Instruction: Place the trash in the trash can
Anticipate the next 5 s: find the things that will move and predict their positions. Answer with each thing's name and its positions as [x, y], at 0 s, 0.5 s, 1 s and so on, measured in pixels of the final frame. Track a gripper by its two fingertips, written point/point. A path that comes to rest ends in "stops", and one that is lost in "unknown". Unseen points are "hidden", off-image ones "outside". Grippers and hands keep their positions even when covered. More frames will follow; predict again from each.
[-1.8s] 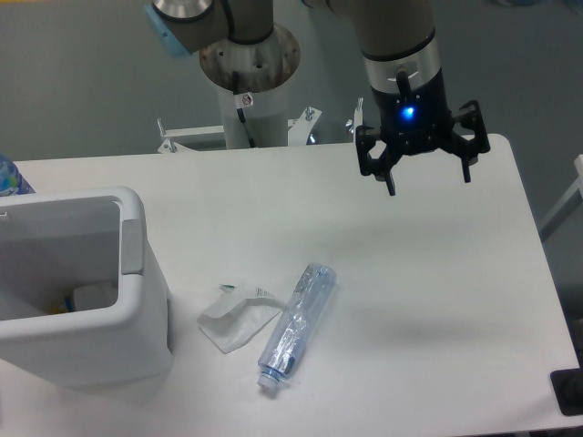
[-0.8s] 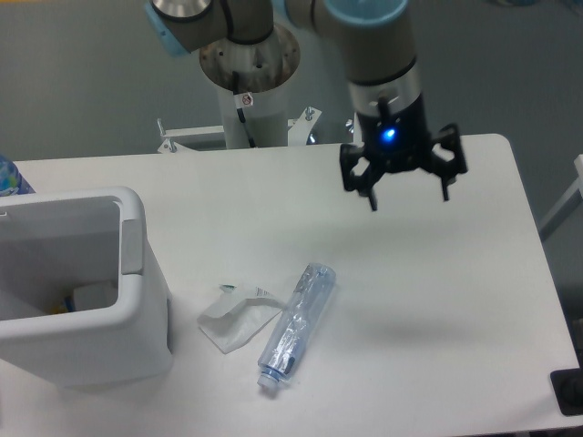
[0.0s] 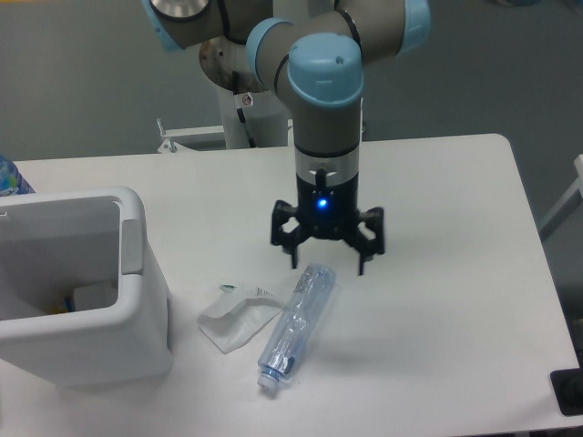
white plastic wrapper: [239, 318] [239, 318] [239, 318] [239, 318] [239, 318] [239, 318] [243, 316] [253, 315] [278, 325] [312, 346] [219, 304]
gripper: [367, 267]/[305, 263] [315, 291]/[260, 275] [285, 304]/[237, 279] [261, 320]/[219, 293] [244, 324]/[204, 295] [239, 320]/[215, 302] [229, 315]/[219, 307] [226, 310]/[222, 307] [254, 311]/[250, 308] [302, 332]/[294, 331] [217, 274]/[208, 272]

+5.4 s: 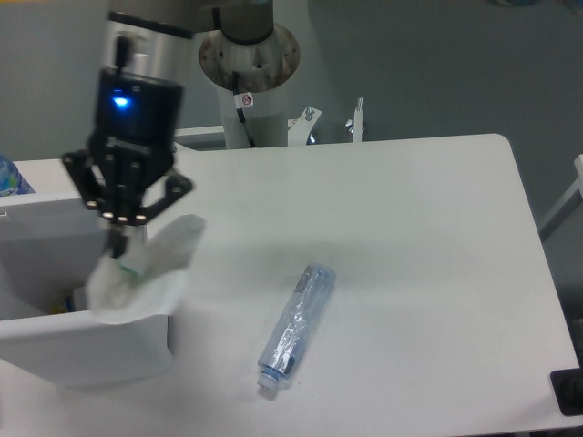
white plastic wrapper: [146, 271] [58, 263] [96, 302] stops
gripper: [120, 253]/[111, 251] [50, 248]/[25, 237] [71, 245]/[2, 214] [115, 252]/[44, 226] [250, 272]/[176, 257] [332, 329]/[267, 318] [350, 359]/[294, 351] [324, 375]/[271, 364] [308, 386]/[256, 373] [298, 395]/[248, 381] [290, 394]/[256, 385]

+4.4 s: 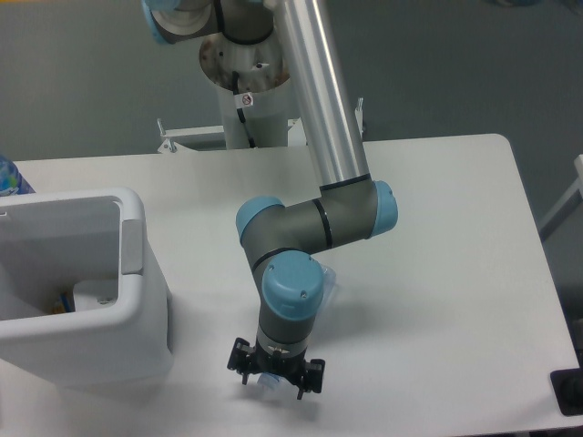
clear plastic bottle: [297, 325] [296, 325] [295, 325] [298, 324] [315, 321] [335, 319] [340, 317] [275, 289] [171, 263] [80, 250] [37, 245]
gripper: [299, 395]/[249, 381] [290, 394]/[255, 384] [284, 393]/[262, 387] [283, 392]/[264, 387] [309, 387]/[293, 384] [332, 384]/[313, 381] [354, 387]/[330, 384] [290, 324]/[261, 322] [141, 280]/[109, 274] [21, 266]/outside outside

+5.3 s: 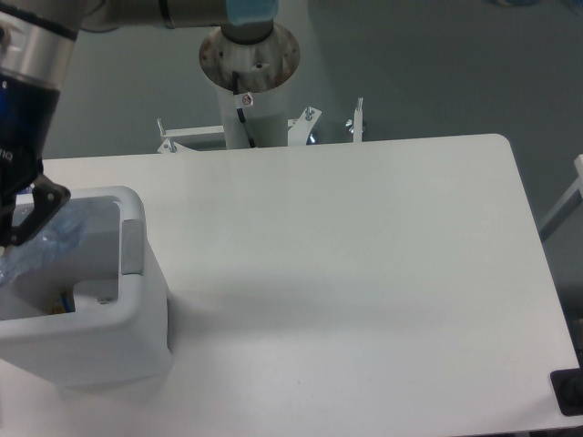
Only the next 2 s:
clear plastic bottle: [29, 249] [41, 267] [51, 284] stops
gripper: outside [13, 286]/outside [135, 289]/[37, 270] [339, 270]/[259, 279] [428, 213]/[362, 236]

